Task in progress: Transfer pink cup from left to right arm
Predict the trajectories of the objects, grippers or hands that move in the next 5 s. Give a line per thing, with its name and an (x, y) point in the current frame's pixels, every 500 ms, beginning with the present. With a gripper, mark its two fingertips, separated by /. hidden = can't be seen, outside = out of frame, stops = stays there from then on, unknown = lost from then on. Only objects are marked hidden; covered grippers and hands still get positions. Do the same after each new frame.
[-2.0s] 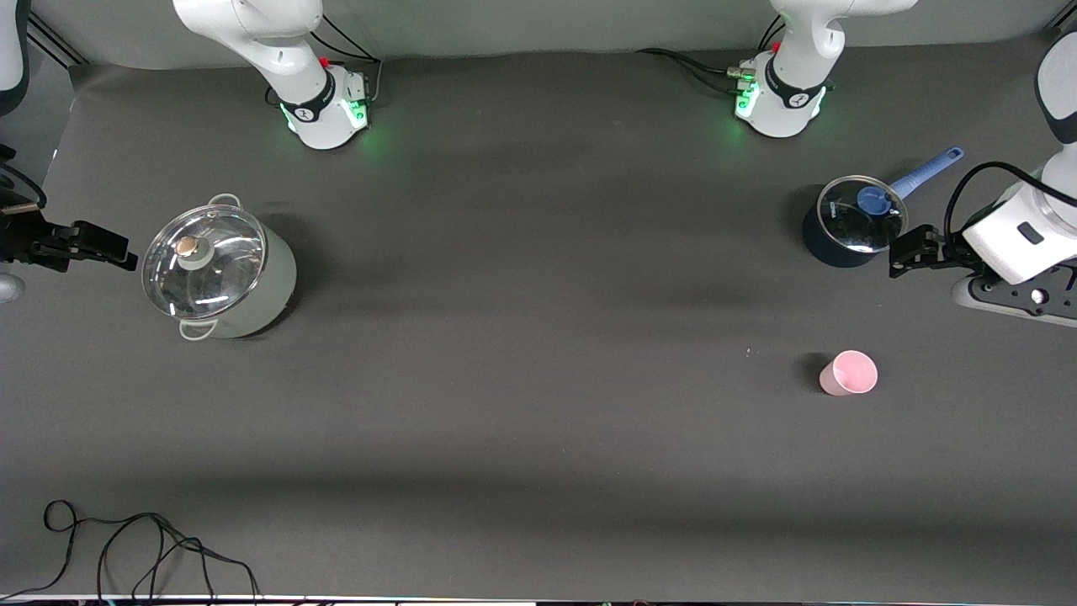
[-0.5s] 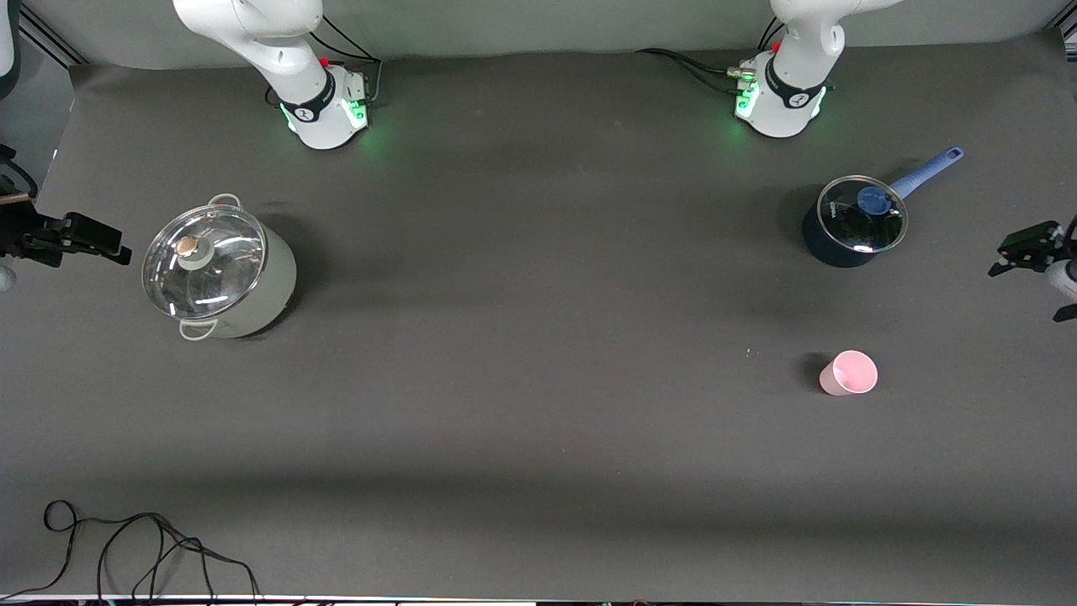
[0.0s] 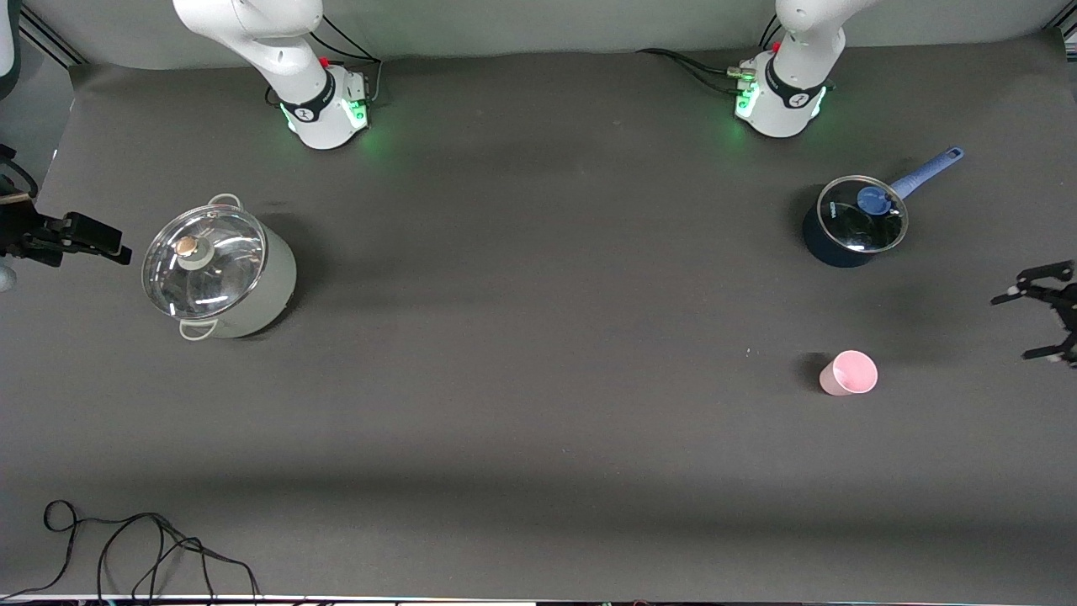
pink cup: (848, 374) (848, 374) (848, 374) (848, 374) (848, 374) (839, 381) (807, 395) (715, 422) (609, 431) (509, 411) (421, 357)
robot's left gripper: (994, 304)/(1024, 354) (928, 334)/(949, 381) (882, 338)/(898, 383) (858, 349)/(876, 393) (840, 357)/(857, 401) (818, 364)/(835, 407) (793, 384)/(805, 416) (690, 418)/(700, 450) (586, 428)/(599, 463) (484, 408)/(499, 446) (397, 358)/(414, 395)
robot's right gripper: (62, 260)/(126, 258) (62, 260)/(125, 258) (62, 260)/(125, 258) (62, 260)/(125, 258) (61, 259)/(125, 257) (61, 259)/(125, 257) (60, 259)/(124, 257) (58, 256)/(122, 255) (58, 199)/(104, 228) (75, 178)/(96, 225) (107, 182)/(133, 226)

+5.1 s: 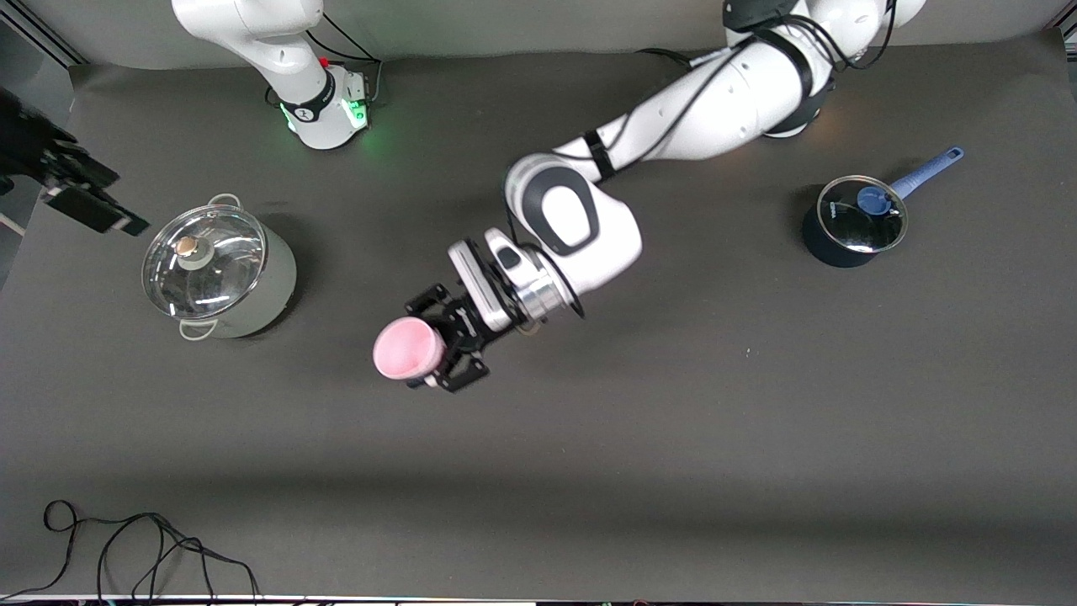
pink cup: (409, 348) (380, 316) (379, 315) (379, 315) (379, 315) (379, 315) (379, 315) (379, 315) (378, 320) (337, 342) (206, 372)
robot's left gripper: (387, 348)/(404, 386) (358, 318)/(376, 355) (359, 319)/(376, 356) (358, 318)/(376, 355) (358, 319)/(376, 356) (358, 319)/(376, 356) (358, 319)/(376, 356) (357, 318)/(375, 355) (366, 321)/(390, 366) (375, 326)/(406, 377) (487, 427)/(523, 490)
robot's right gripper: (117, 185)/(144, 230) (188, 223)/(218, 272) (282, 236)/(315, 286) (328, 241)/(362, 291) (340, 258)/(372, 308) (344, 269)/(376, 318) (358, 285)/(373, 311) (366, 298)/(367, 300) (371, 302)/(372, 303) (337, 321)/(338, 322) (192, 360)/(192, 361)

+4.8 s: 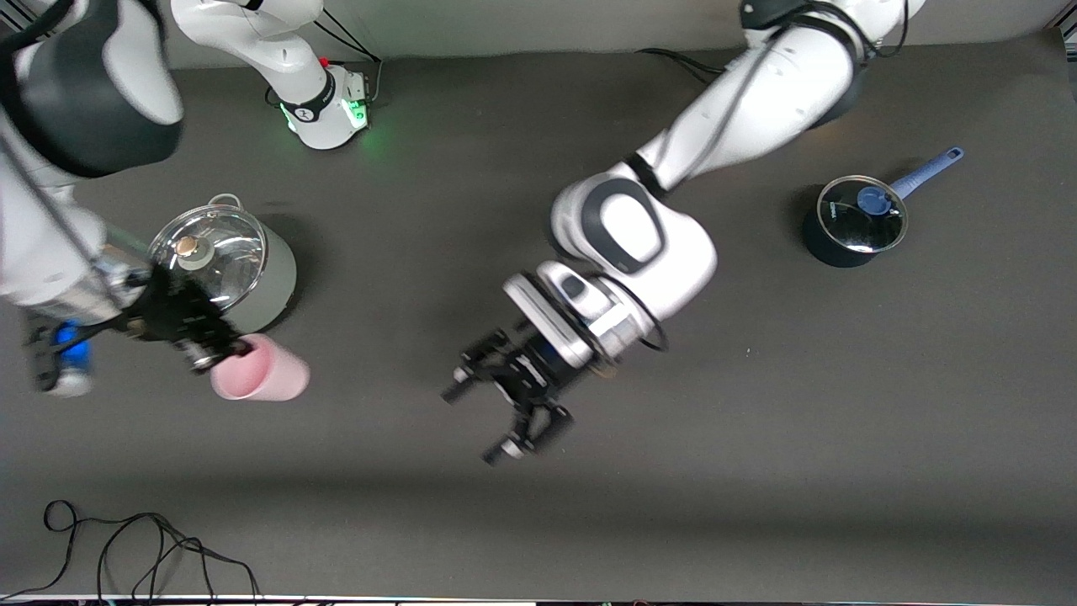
pink cup: (259, 369) (82, 380) (30, 350) (123, 393) (188, 420) (211, 425) stops
robot's left gripper: (449, 406)/(487, 464) (634, 445)/(657, 510) (811, 391)/(811, 448) (972, 313)/(970, 377) outside (1026, 233)/outside (949, 230)/(1015, 264) (900, 234)/(964, 265) (894, 242)/(962, 263) (932, 235)/(1007, 250) (910, 248)/(984, 258)
robot's right gripper: (243, 349)/(243, 351) (65, 368)/(66, 368) outside (101, 399)/(102, 399) (169, 423)/(171, 423) (193, 430)/(194, 430) (187, 431)/(200, 429) (163, 427)/(208, 420) (122, 413)/(173, 401) (59, 350)/(120, 338) (72, 300)/(137, 293)

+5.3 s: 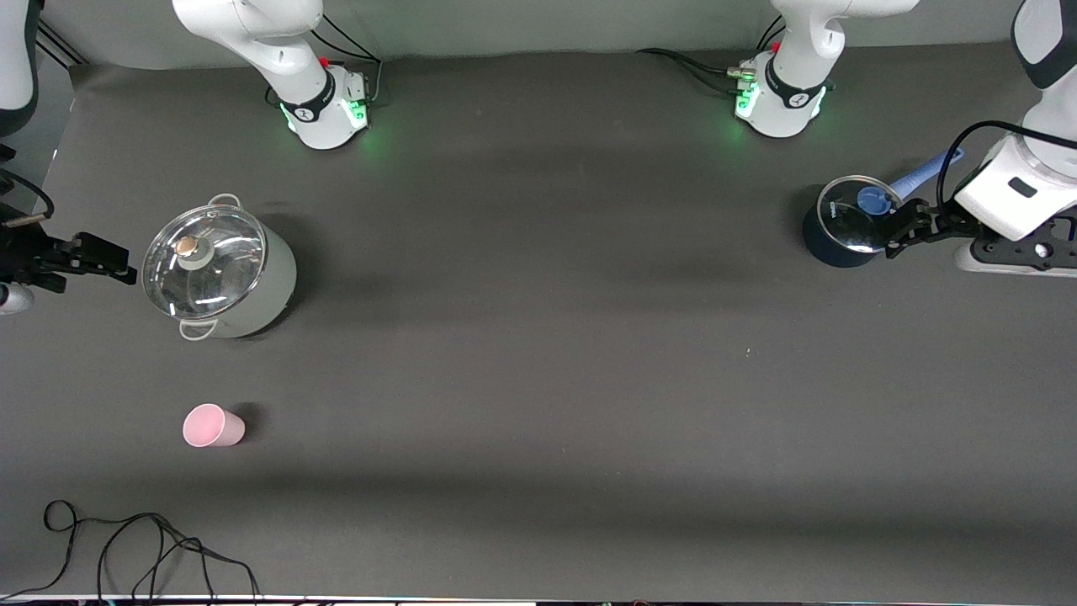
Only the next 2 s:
robot's right gripper: (66, 286)/(131, 279) (54, 275)/(120, 269) (47, 267)/(113, 266) (48, 267)/(114, 265) (69, 267)/(133, 263)

